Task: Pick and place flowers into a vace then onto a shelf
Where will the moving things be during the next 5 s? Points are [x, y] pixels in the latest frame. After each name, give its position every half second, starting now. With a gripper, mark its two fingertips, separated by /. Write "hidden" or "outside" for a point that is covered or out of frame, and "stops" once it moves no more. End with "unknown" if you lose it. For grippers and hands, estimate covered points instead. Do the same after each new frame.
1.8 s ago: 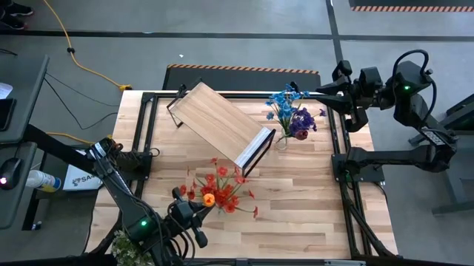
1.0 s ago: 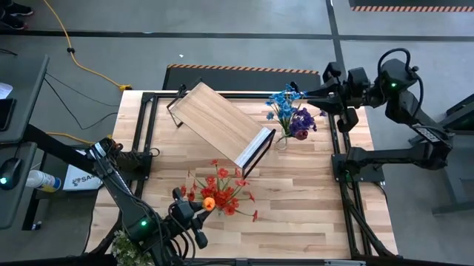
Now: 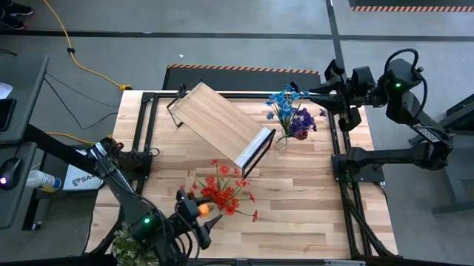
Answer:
robot's left gripper: [212, 197]/[223, 215] [214, 200]/[225, 219] [214, 203]/[225, 223] [209, 211]/[218, 232] [200, 222]/[208, 242] [201, 232]/[209, 250] [203, 241]/[210, 261] [202, 253]/outside [205, 236]/[215, 254] [207, 219]/[220, 234] [206, 213]/[219, 225]
robot's right gripper: [312, 98]/[310, 91] [312, 98]/[310, 91] [312, 98]/[310, 91] [312, 98]/[310, 91] [312, 98]/[310, 91] [320, 99]/[318, 91] [340, 93]/[339, 85] [349, 93]/[347, 85] [348, 93]/[347, 85] [349, 97]/[347, 89] [349, 97]/[347, 89]

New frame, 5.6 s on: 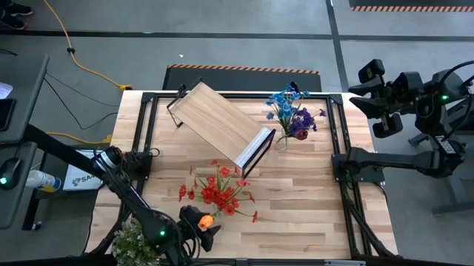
robot's left gripper: [210, 214]/[221, 227] [210, 214]/[221, 228] [211, 212]/[222, 226] [212, 209]/[223, 224] [211, 209]/[223, 222] [211, 204]/[223, 218] [213, 199]/[225, 213] [215, 198]/[228, 211] [217, 194]/[230, 207] [221, 193]/[230, 203] [223, 195]/[230, 202]

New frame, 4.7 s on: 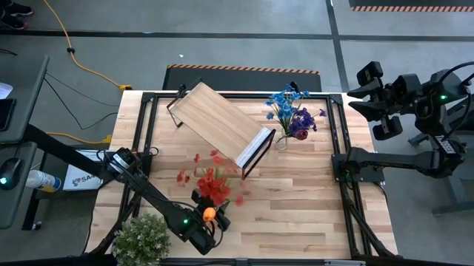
orange flower with green stem: [212, 209] [214, 208] [212, 210] [213, 169] [211, 127] [210, 82] [209, 45] [215, 32] [209, 50] [203, 68] [198, 83]
glass vase with red flowers: [214, 186] [216, 185] [213, 180] [211, 139] [204, 100] [197, 64] [196, 37] [205, 31] [199, 47] [193, 63] [188, 77]
robot's left gripper: [223, 195]/[230, 202] [225, 196]/[232, 203] [224, 187]/[232, 196] [222, 157]/[232, 165] [209, 109]/[221, 115] [196, 81]/[208, 86] [199, 53]/[210, 58] [213, 47]/[222, 53] [219, 63]/[227, 69] [199, 78]/[207, 83] [199, 87]/[207, 93]
robot's right gripper: [349, 102]/[346, 94] [349, 102]/[346, 94] [355, 99]/[352, 90] [355, 99]/[353, 90] [356, 98]/[354, 89] [356, 98]/[354, 89] [356, 93]/[354, 85] [356, 93]/[354, 84] [355, 94]/[353, 85] [353, 89]/[352, 80] [346, 88]/[345, 80]

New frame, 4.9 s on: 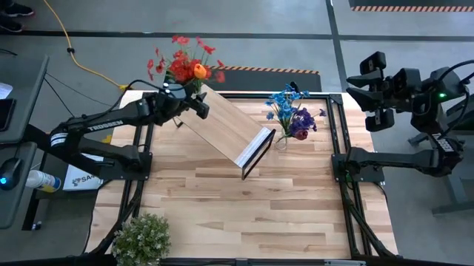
orange flower with green stem: [198, 82] [197, 85] [196, 88] [194, 90] [194, 89] [194, 89] [194, 89] [195, 90] [197, 93] [201, 95] [205, 98]
glass vase with red flowers: [188, 76] [189, 79] [188, 81] [187, 82] [187, 81] [187, 81] [187, 81] [188, 81] [190, 83] [192, 85] [195, 88]
robot's left gripper: [198, 86]/[206, 92] [197, 89]/[205, 95] [196, 91]/[204, 96] [195, 91]/[204, 96] [194, 91]/[204, 96] [194, 91]/[204, 97] [193, 91]/[204, 97] [189, 91]/[204, 99] [194, 100]/[205, 112] [185, 105]/[196, 116] [179, 110]/[185, 122]

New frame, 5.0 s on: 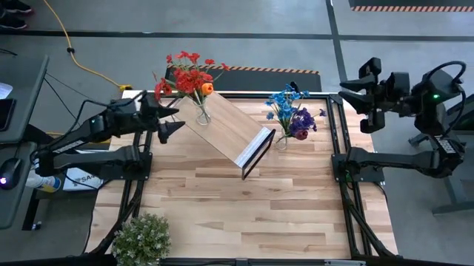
robot's right gripper: [339, 92]/[339, 84] [350, 106]/[350, 100] [347, 138]/[348, 134] [343, 154]/[345, 151] [347, 147]/[348, 144] [327, 145]/[328, 142] [313, 148]/[314, 146] [304, 144]/[305, 143] [299, 144]/[300, 142] [295, 143]/[296, 141] [292, 145]/[293, 142]

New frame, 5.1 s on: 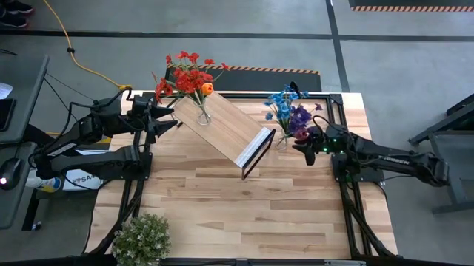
robot's right gripper: [292, 146]/[293, 142] [291, 144]/[295, 137] [293, 147]/[297, 142] [293, 156]/[297, 150] [296, 170]/[300, 165] [294, 157]/[298, 152] [291, 147]/[296, 142] [285, 145]/[290, 140] [281, 141]/[287, 135] [280, 138]/[286, 132] [280, 136]/[286, 131]

